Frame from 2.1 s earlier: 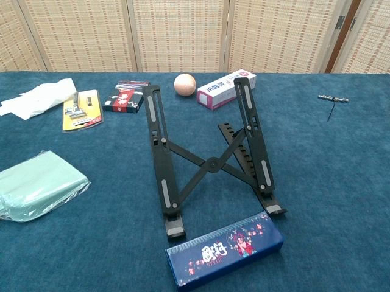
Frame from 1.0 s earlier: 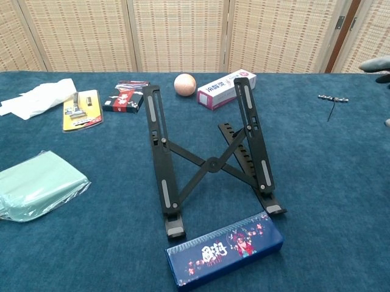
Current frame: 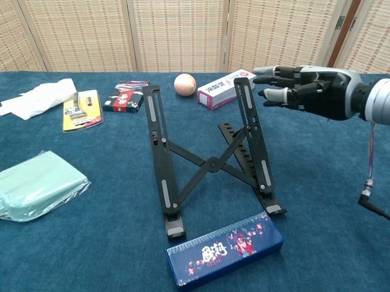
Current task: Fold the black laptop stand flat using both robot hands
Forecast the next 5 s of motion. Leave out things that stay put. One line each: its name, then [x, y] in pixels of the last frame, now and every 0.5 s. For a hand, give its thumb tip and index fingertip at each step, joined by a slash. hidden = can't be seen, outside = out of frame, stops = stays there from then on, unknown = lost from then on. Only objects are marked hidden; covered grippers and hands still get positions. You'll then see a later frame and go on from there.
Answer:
black laptop stand: [210, 160] [206, 160] [203, 162] [214, 174] [217, 179] [220, 182] [221, 179] stops
left robot hand: outside outside outside outside outside outside outside outside outside [8, 154]/[29, 96] [29, 187]/[81, 120]
right robot hand: [260, 93]/[253, 71] [244, 89]/[233, 71] [254, 87]/[228, 63] [297, 112]/[250, 74] [302, 121]/[255, 83] [292, 142]/[248, 107] [294, 136]/[254, 106] [298, 147]/[256, 117] [312, 120]/[268, 89] [349, 51]/[301, 23] [372, 27]/[322, 0]

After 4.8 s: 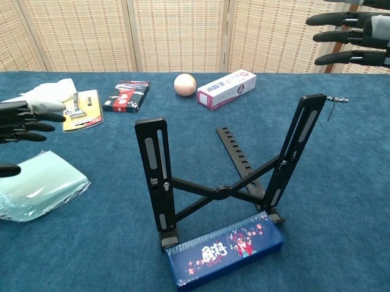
black laptop stand: [222, 178] [222, 178] [222, 178] [222, 178] [224, 181] [224, 183] [224, 184] [217, 176] [206, 184] [204, 186] [204, 186]
left robot hand: [19, 170]/[64, 106] [45, 212]/[105, 140] [97, 178]/[146, 139] [131, 156]/[172, 140] [138, 167]/[180, 154] [127, 146]/[173, 133] [88, 110]/[129, 87] [69, 103]/[100, 61] [62, 114]/[86, 57] [72, 147]/[103, 89] [100, 171]/[138, 117]
right robot hand: [371, 25]/[322, 0] [372, 30]/[322, 1] [375, 37]/[326, 7] [378, 43]/[329, 13] [379, 44]/[330, 13] [365, 78]/[320, 35] [321, 132]/[280, 73] [273, 133]/[248, 78] [268, 106]/[250, 38] [299, 140]/[250, 63] [317, 178]/[257, 112]

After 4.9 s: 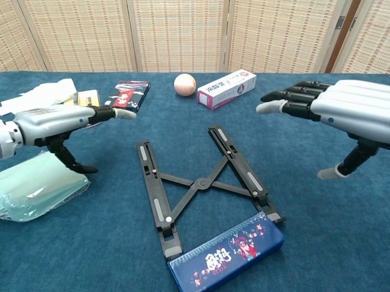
black laptop stand: [204, 186] [204, 186] [204, 186] [203, 186] [200, 185] [192, 180] [188, 174] [186, 170] [184, 167] stops
blue illustrated box: [226, 257] [226, 257] [226, 257] [226, 257] [225, 257] [221, 258] [212, 260] [205, 262] stops
left robot hand: [97, 170]/[135, 116] [112, 173]/[146, 120] [123, 175]/[154, 124] [129, 175]/[157, 126] [134, 173]/[160, 127] [136, 171]/[163, 124] [142, 169]/[168, 121] [149, 168]/[174, 122] [154, 167]/[178, 122] [147, 161]/[170, 113] [109, 137]/[130, 86]
right robot hand: [319, 175]/[257, 109] [312, 187]/[257, 123] [298, 193]/[249, 132] [280, 194]/[232, 134] [265, 193]/[217, 135] [253, 190]/[207, 132] [242, 187]/[196, 129] [231, 185]/[186, 126] [224, 181]/[179, 123] [222, 177]/[175, 118] [236, 166]/[171, 122]

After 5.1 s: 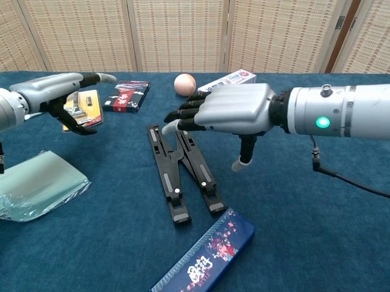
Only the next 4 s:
black laptop stand: [182, 168] [182, 168] [182, 168] [178, 169] [174, 169] [169, 169] [168, 169] stops
left robot hand: [96, 131]/[116, 80] [82, 126]/[99, 73] [75, 123]/[90, 70] [74, 122]/[89, 69] [73, 122]/[88, 69] [72, 123]/[87, 70] [73, 123]/[89, 69] [73, 123]/[91, 69] [46, 118]/[62, 59]
right robot hand: [233, 168]/[163, 131] [226, 173]/[155, 153] [217, 178]/[145, 166] [210, 181]/[144, 172] [202, 180]/[141, 169] [189, 179]/[133, 168] [185, 176]/[128, 163] [202, 147]/[149, 124] [294, 104]/[254, 61]

